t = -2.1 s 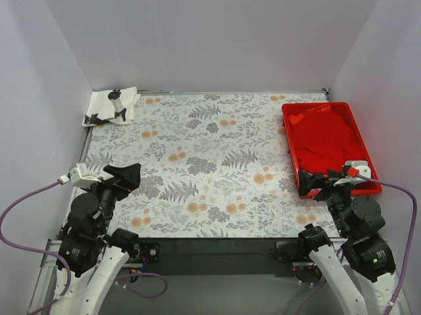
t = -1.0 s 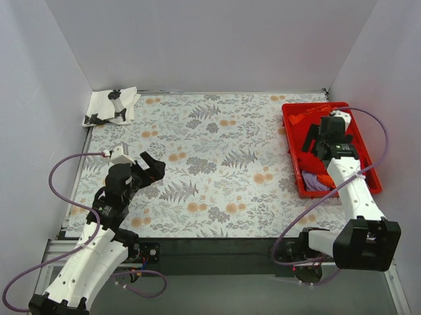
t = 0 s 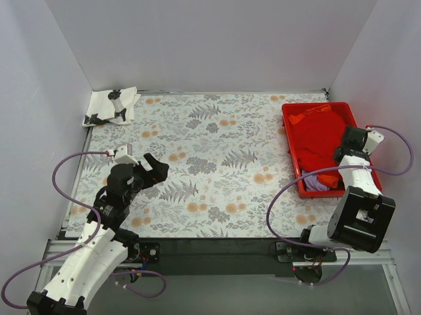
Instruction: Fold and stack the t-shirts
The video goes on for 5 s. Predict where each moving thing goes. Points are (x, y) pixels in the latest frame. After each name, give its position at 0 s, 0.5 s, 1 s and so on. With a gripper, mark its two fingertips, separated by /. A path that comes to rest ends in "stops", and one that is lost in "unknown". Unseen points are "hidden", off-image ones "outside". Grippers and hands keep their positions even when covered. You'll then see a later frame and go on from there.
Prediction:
red t-shirt: (326, 146) (315, 133) (274, 139) (226, 160) (211, 159) (164, 140) (196, 173) (201, 177) (202, 174) (208, 147) (206, 147)
robot's left gripper: (149, 172)/(168, 165) (150, 173)/(169, 166) (149, 173)/(169, 165) (147, 173)/(167, 165) (143, 174)/(163, 165) (129, 173)/(147, 161) (132, 175)/(150, 163) (139, 183)/(158, 170) (144, 186)/(162, 174) (157, 149)/(175, 140) (137, 161)/(154, 150)
robot's right gripper: (351, 167)/(351, 167) (325, 114)/(325, 114) (223, 104)/(223, 104) (203, 135)/(203, 135) (192, 136)/(192, 136) (160, 90)/(160, 90) (240, 149)/(248, 146) (235, 167)/(243, 163) (244, 174)/(252, 172) (259, 149)/(268, 148) (245, 171)/(253, 168)

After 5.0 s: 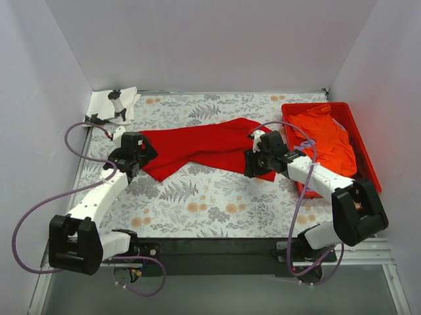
robot's left gripper: (136, 164)/(152, 152) (136, 168)/(149, 157) (142, 156)/(143, 155) (136, 105)/(140, 103) (123, 133)/(138, 123) (119, 161)/(132, 152) (124, 162)/(138, 155) (127, 163)/(137, 157) (127, 169)/(137, 163) (123, 170)/(136, 163) (125, 177)/(137, 170)
robot's right gripper: (245, 173)/(253, 170) (249, 188)/(257, 185) (250, 189)/(258, 186) stops

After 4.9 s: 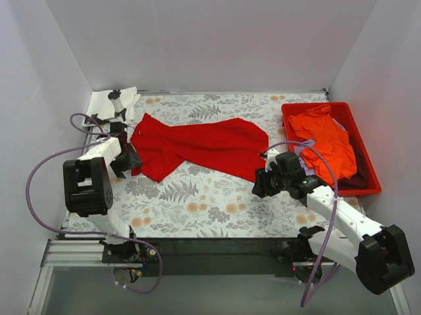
red t-shirt: (199, 146) (199, 146) (199, 146) (194, 150) (193, 150) (193, 150) (193, 150) (191, 148) (198, 124) (171, 151) (190, 173)
robot's left gripper: (125, 177)/(137, 170) (126, 175)/(137, 169) (133, 168)/(134, 167) (121, 175)/(122, 174) (122, 175)/(123, 174) (122, 170)/(123, 169) (122, 170)/(124, 169) (125, 148)/(127, 147) (76, 83)/(77, 81) outside (110, 92)/(111, 91)
robot's right gripper: (252, 191)/(260, 188) (252, 191)/(260, 188) (252, 191)/(260, 188) (257, 189)/(268, 187) (253, 180)/(264, 179) (251, 182)/(261, 182) (255, 181)/(257, 181) (264, 159)/(264, 159) (305, 85)/(305, 85) (322, 107)/(322, 107) (287, 119)/(287, 119)

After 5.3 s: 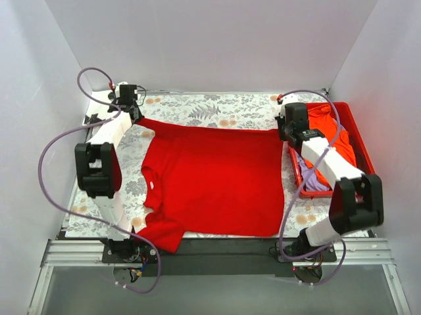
robot's left gripper: (132, 120)/(133, 119) (142, 114)/(143, 113) (142, 114)/(143, 114) (137, 122)/(138, 121) (144, 146)/(145, 145) (148, 146)/(149, 145) (154, 168)/(155, 167) (145, 167)/(152, 157) (148, 169)/(157, 161) (146, 182)/(156, 177) (157, 179)/(159, 178)
robot's right gripper: (286, 131)/(286, 131) (282, 122)/(282, 122) (283, 120)/(283, 120) (284, 126)/(284, 126) (286, 132)/(286, 132) (286, 133)/(286, 133) (282, 140)/(283, 140) (275, 136)/(283, 136) (226, 150)/(233, 147) (211, 170)/(217, 167) (208, 170)/(214, 167)

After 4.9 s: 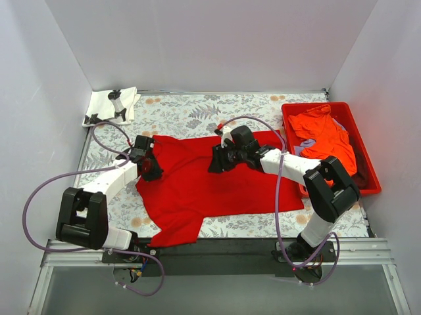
robot's left gripper: (159, 177)/(161, 176) (169, 143)/(170, 142) (172, 126)/(174, 125) (171, 133)/(172, 133) (172, 136)/(173, 135) (172, 139)/(173, 138) (172, 139)/(173, 138) (172, 139)/(173, 138) (172, 139)/(173, 138) (161, 141)/(162, 140) (156, 168)/(157, 167)
robot's right gripper: (208, 170)/(214, 167) (198, 169)/(203, 166) (181, 161)/(184, 158) (172, 154)/(176, 151) (167, 151)/(172, 148) (169, 151)/(172, 148) (170, 148)/(174, 146) (169, 147)/(172, 145) (171, 147)/(171, 147) (175, 148)/(175, 148) (190, 169)/(190, 169)

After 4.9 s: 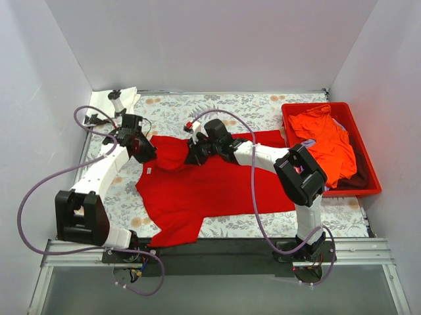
red t-shirt: (212, 181) (213, 182) (213, 182) (214, 182) (214, 182) (214, 182) (203, 179) stops
robot's left gripper: (155, 157)/(156, 157) (158, 173)/(159, 173) (158, 177)/(159, 176) (158, 190)/(163, 185) (141, 157)/(146, 151) (148, 147)/(151, 143) (135, 146)/(135, 145) (128, 139)/(134, 133) (135, 159)/(141, 153) (138, 172)/(144, 167) (141, 173)/(148, 167)
robot's right gripper: (185, 162)/(185, 162) (193, 171)/(193, 171) (194, 168)/(194, 168) (198, 178)/(201, 174) (239, 141)/(247, 138) (254, 141)/(262, 141) (254, 144)/(262, 144) (255, 135)/(264, 135) (265, 141)/(272, 142) (268, 144)/(275, 145) (270, 145)/(277, 146)

